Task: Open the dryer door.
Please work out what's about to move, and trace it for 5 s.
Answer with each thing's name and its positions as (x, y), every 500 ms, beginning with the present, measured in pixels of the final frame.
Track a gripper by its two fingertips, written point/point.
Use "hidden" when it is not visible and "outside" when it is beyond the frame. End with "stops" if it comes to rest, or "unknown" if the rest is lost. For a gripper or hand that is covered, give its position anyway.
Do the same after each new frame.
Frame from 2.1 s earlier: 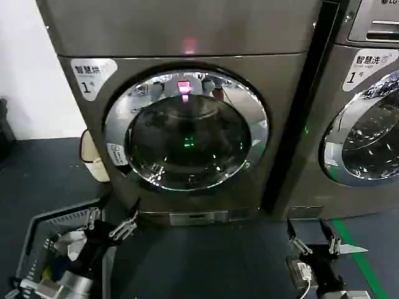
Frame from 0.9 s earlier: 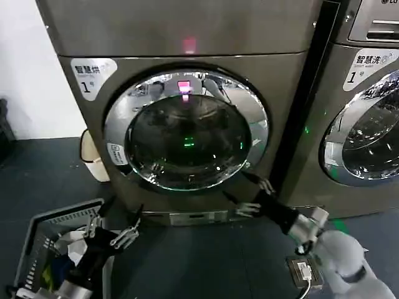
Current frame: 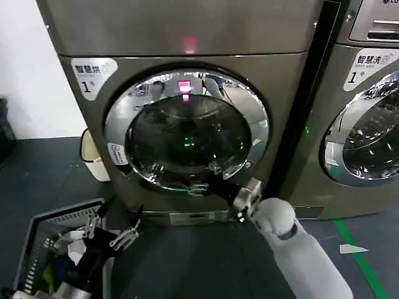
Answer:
round chrome-rimmed glass dryer door: (186, 131) (186, 131) (186, 131) (186, 131) (186, 131) (186, 132) (186, 135) (185, 141) (186, 149) (187, 157) (188, 166)
left gripper: (115, 196)/(143, 204) (115, 196)/(143, 204) (115, 197)/(143, 205) (115, 197)/(143, 205) (112, 196)/(140, 203) (109, 197)/(138, 205) (85, 191)/(113, 200) (56, 185)/(85, 192) (61, 174)/(87, 182) (74, 161)/(96, 173) (87, 149)/(106, 163)
right gripper: (171, 184)/(199, 158) (152, 180)/(178, 154) (133, 180)/(155, 153) (119, 177)/(141, 152) (111, 175)/(131, 150) (106, 176)/(128, 151) (110, 186)/(130, 158) (113, 205)/(129, 172) (124, 226)/(134, 189) (136, 249)/(141, 206) (149, 271)/(147, 223)

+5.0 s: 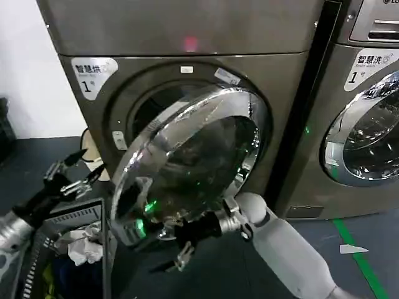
round chrome-rimmed glass dryer door: (188, 166) (193, 174) (195, 179) (199, 183) (217, 195) (255, 206) (300, 210) (334, 205) (341, 199) (348, 185) (348, 173)
left gripper: (87, 149)/(106, 163) (113, 150)/(128, 170) (136, 155)/(148, 179) (159, 164)/(169, 191) (185, 174)/(196, 202) (218, 183)/(230, 212) (251, 188)/(264, 216) (268, 190)/(284, 217) (283, 190)/(300, 218) (303, 185)/(321, 212) (306, 175)/(325, 198)
right gripper: (149, 271)/(147, 223) (177, 283)/(171, 234) (202, 272)/(196, 229) (235, 235)/(239, 203) (288, 202)/(310, 182) outside outside outside outside outside outside

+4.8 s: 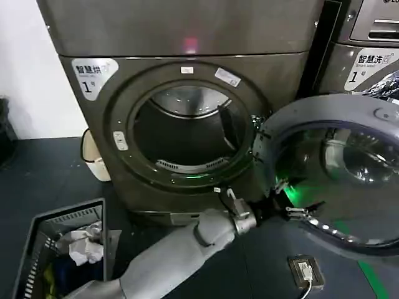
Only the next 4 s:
round chrome-rimmed glass dryer door: (348, 178) (348, 167) (348, 163) stops
left gripper: (307, 178)/(325, 202) (306, 170)/(324, 192) (298, 174)/(316, 197) (274, 180)/(291, 204) (225, 190)/(242, 217) (168, 204)/(175, 232) (110, 218)/(115, 245) (81, 234)/(83, 264) (53, 251)/(51, 284)

